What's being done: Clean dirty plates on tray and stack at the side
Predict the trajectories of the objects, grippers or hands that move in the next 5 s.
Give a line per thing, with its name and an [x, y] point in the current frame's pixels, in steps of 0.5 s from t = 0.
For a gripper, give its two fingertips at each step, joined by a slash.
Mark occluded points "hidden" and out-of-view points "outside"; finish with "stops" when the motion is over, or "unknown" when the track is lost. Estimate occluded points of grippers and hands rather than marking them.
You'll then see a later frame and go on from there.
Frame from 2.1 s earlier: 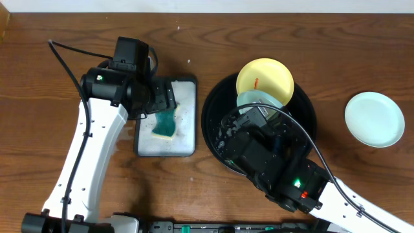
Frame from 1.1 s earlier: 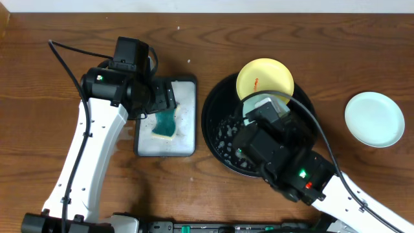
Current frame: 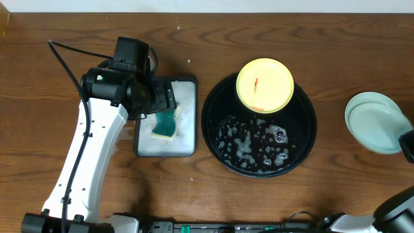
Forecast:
pale green plate: [380, 127] [375, 119] stops
yellow plate: [265, 85] [265, 85] [264, 92] [263, 98] [262, 106] [263, 117] [264, 128] stops
green sponge: [166, 122] [166, 122] [166, 122] [166, 122] [166, 122] [166, 122] [166, 122] [165, 126] [163, 129] [167, 127] [186, 119]
robot's left gripper: [143, 107]/[171, 100] [143, 107]/[171, 100] [143, 107]/[171, 100] [143, 107]/[171, 100] [143, 107]/[171, 101] [143, 107]/[171, 101] [148, 118]/[173, 113] [165, 124]/[167, 124] [156, 127]/[170, 125] [162, 130]/[163, 130] [172, 120]/[174, 120]
robot's right gripper: [408, 146]/[409, 148] [338, 86]/[348, 92] [285, 85]/[301, 84] [288, 91]/[288, 91] [297, 116]/[297, 116] [290, 138]/[295, 139] [297, 114]/[305, 114] [296, 122]/[303, 122] [293, 128]/[301, 128] [288, 131]/[296, 131] [284, 130]/[289, 131]

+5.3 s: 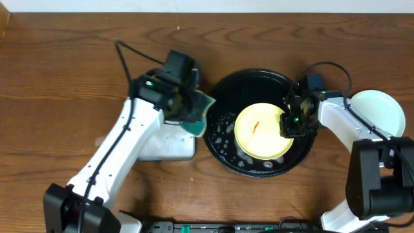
yellow plate: [264, 131] [264, 131] [262, 131] [255, 131] [251, 131] [251, 133] [250, 133] [249, 131] [249, 133] [248, 135] [248, 137]
green sponge: [197, 114] [238, 115] [256, 128] [246, 132] [248, 127] [258, 133] [255, 131] [250, 124] [244, 126] [228, 122] [204, 115]
round black tray: [257, 122] [257, 122] [257, 122] [253, 122] [250, 122] stops
robot's left gripper: [196, 112]/[197, 112] [240, 111]/[241, 111] [257, 129]/[258, 129] [242, 132]/[243, 133] [239, 127]/[240, 127] [263, 134]/[264, 134] [229, 133]/[230, 133] [244, 120]/[245, 120] [252, 126]/[253, 126] [229, 123]/[230, 123] [198, 106]/[199, 106]
robot's right gripper: [283, 134]/[287, 134] [293, 130]/[297, 131] [289, 132]/[289, 132] [286, 133]/[286, 133] [279, 135]/[279, 135] stops

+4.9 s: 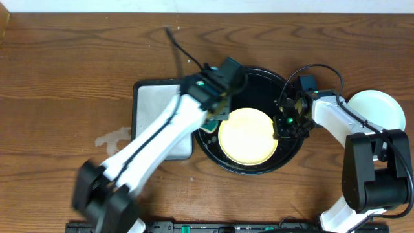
yellow plate: [248, 137] [253, 130] [260, 122] [255, 119] [254, 117] [258, 119] [261, 121] stops
green sponge: [213, 116] [184, 121] [159, 130] stops
robot's left gripper: [208, 108]/[210, 108] [157, 107]/[158, 107] [150, 116]/[160, 113] [139, 118]/[165, 111] stops
robot's right gripper: [276, 137]/[276, 137] [282, 129]/[282, 129] [289, 114]/[289, 114] [280, 113]/[280, 113] [282, 113]/[282, 113] [287, 113]/[287, 113] [279, 117]/[279, 117] stops

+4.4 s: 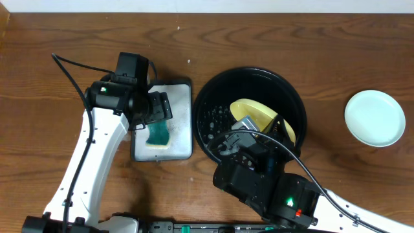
yellow plate: [263, 122] [263, 122] [264, 120] [285, 109] [344, 100] [356, 106] [367, 113] [376, 118] stops
robot's right gripper: [278, 117]/[278, 117] [278, 117]/[278, 117] [281, 116]/[281, 116] [308, 107]/[308, 107] [394, 121]/[394, 121] [397, 111]/[404, 129] [290, 106]/[318, 99] [297, 123]/[335, 112] [299, 133]/[336, 128] [298, 131]/[333, 126] [295, 135]/[329, 131]

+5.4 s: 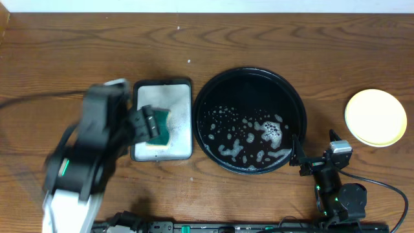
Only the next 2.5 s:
robot's left gripper: [119, 119]/[150, 112] [102, 121]/[131, 116] [110, 129]/[136, 125] [116, 134]/[141, 130] stops

